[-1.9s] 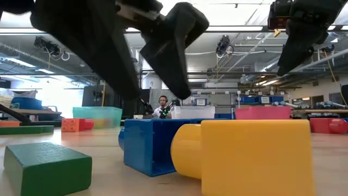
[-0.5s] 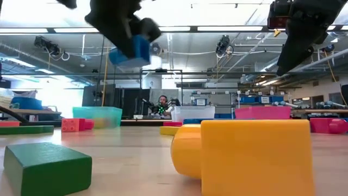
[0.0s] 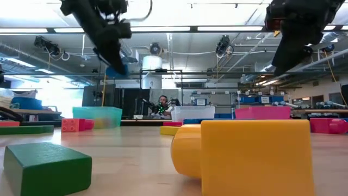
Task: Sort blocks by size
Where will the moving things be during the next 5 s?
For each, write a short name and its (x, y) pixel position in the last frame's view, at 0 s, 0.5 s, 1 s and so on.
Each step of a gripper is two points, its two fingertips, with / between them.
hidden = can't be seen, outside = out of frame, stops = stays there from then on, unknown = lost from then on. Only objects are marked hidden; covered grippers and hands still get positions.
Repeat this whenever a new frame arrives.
large blue plastic block: (117, 71) (98, 96) hidden hidden hidden hidden hidden hidden hidden hidden hidden
flat green wooden block: (20, 130) (20, 130) (20, 130) (20, 130) (20, 130) (20, 130) (16, 131) (11, 131) (6, 132) stops
dark green wooden block: (41, 129) (41, 129) (41, 129) (41, 129) (41, 129) (41, 129) (43, 128) (46, 127) (48, 126) stops
robot's left gripper: (124, 77)/(124, 75) (102, 101)/(107, 100) (100, 102)/(112, 102) (101, 90)/(113, 88) (53, 94)/(60, 96) (41, 113)/(48, 116) (25, 130)/(30, 131) (25, 132)/(22, 132) (25, 130)/(15, 130) (15, 126)/outside (6, 137)/outside
robot's right gripper: (274, 67)/(275, 76) (261, 70)/(269, 78) (258, 72)/(267, 80) (259, 73)/(267, 80) (258, 71)/(265, 79) (255, 69)/(262, 77) (249, 64)/(256, 73) (247, 62)/(254, 72) (246, 61)/(253, 71) (240, 57)/(247, 68) (239, 56)/(246, 67)

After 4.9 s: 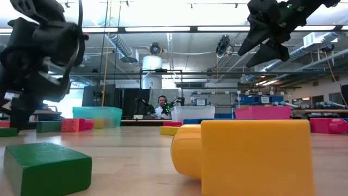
flat green wooden block: (5, 132) (8, 132) (87, 85) (155, 44) (175, 29) (187, 22) (189, 21) (189, 21) (190, 24) (211, 40) (242, 75)
robot's left gripper: (10, 135)/outside (0, 138)/outside (86, 94)/(82, 94) (161, 45)/(164, 41) (180, 21)/(183, 15) (190, 21)/(193, 13) (191, 19)/(194, 11) (190, 19)/(194, 11) (189, 23)/(194, 11) (187, 25)/(193, 13) (186, 26)/(193, 15)
robot's right gripper: (239, 56)/(246, 67) (239, 56)/(247, 67) (229, 44)/(236, 58) (216, 34)/(222, 49) (194, 6)/(197, 24) (173, 1)/(175, 18) (174, 4)/(175, 15) (174, 6)/(175, 14) (175, 8)/(176, 16) (195, 28)/(197, 33) (231, 75)/(235, 77)

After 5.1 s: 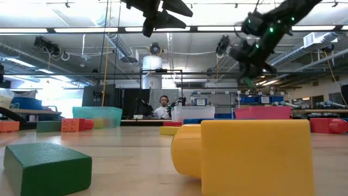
flat green wooden block: (249, 83) (258, 101) hidden hidden hidden hidden hidden hidden hidden hidden hidden
robot's left gripper: (186, 26)/(193, 15) (186, 26)/(193, 15) (186, 26)/(193, 15) (186, 26)/(193, 15) (185, 27)/(192, 17) (186, 28)/(192, 19) (164, 16)/(169, 6) (155, 13)/(159, 6) (153, 16)/(157, 10) stops
robot's right gripper: (237, 82)/(242, 84) (251, 104)/(256, 105) (250, 109)/(257, 111) (249, 89)/(256, 92) (256, 79)/(261, 84) (262, 71)/(263, 72) (270, 58)/(270, 59) (300, 80)/(302, 80) (325, 112)/(337, 110) (325, 133)/(341, 131) (318, 135)/(328, 134)

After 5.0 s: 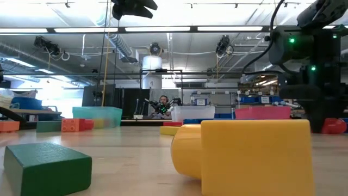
large red plastic block: (327, 126) (291, 84) (255, 47) (220, 10) (210, 24) (194, 17) (192, 14) (194, 5) (192, 6) (178, 33) (165, 60)
robot's left gripper: (153, 17)/(157, 9) (154, 16)/(159, 8) (176, 24)/(181, 14) (189, 5)/(190, 1) (189, 6)/(190, 2) (188, 9)/(189, 5) (186, 13)/(186, 11) (188, 4)/(187, 6) outside (188, 5)/(188, 5) (164, 52)/(164, 52)
robot's right gripper: (318, 135)/(328, 134) (293, 98)/(301, 101) (220, 23)/(223, 32) (210, 6)/(210, 16) (205, 28)/(205, 32) (188, 19)/(187, 22) (186, 12)/(185, 16) outside/(186, 4) outside outside/(193, 16) (209, 7)/(209, 25)

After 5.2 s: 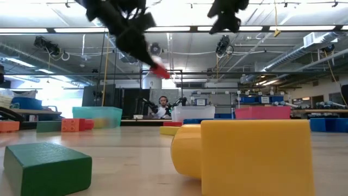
robot's left gripper: (157, 68)/(157, 68) (125, 81)/(125, 81) (104, 96)/(105, 96) (102, 97)/(106, 97) (112, 95)/(116, 94) (120, 87)/(124, 86) (136, 55)/(139, 52) (129, 53)/(132, 49) (125, 54)/(129, 49) (123, 56)/(126, 52) (120, 58)/(123, 55)
robot's right gripper: (209, 17)/(210, 33) (233, 48)/(238, 64) (226, 47)/(233, 62) (220, 45)/(227, 59) (215, 58)/(222, 70) (223, 73)/(234, 80) (230, 73)/(243, 75) (223, 106)/(237, 106) (215, 129)/(230, 126) (222, 134)/(228, 132) (217, 70)/(222, 74)

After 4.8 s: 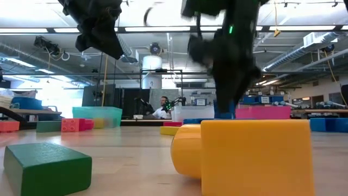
small blue block: (224, 108) (210, 48) (190, 75) hidden hidden hidden hidden hidden hidden hidden hidden
robot's left gripper: (120, 58)/(123, 55) (121, 57)/(123, 54) (128, 55)/(129, 53) (128, 57)/(129, 56) (127, 58)/(128, 57) (131, 55)/(135, 50) (113, 57)/(115, 49) (45, 46)/(25, 32) outside outside outside
robot's right gripper: (224, 113)/(229, 114) (204, 50)/(210, 54) (185, 76)/(190, 79) (186, 107)/(194, 108) (187, 101)/(198, 103) (212, 74)/(221, 74) (272, 64)/(282, 69) (285, 69)/(294, 74) (282, 65)/(290, 71) (279, 63)/(287, 70) (277, 61)/(285, 68)

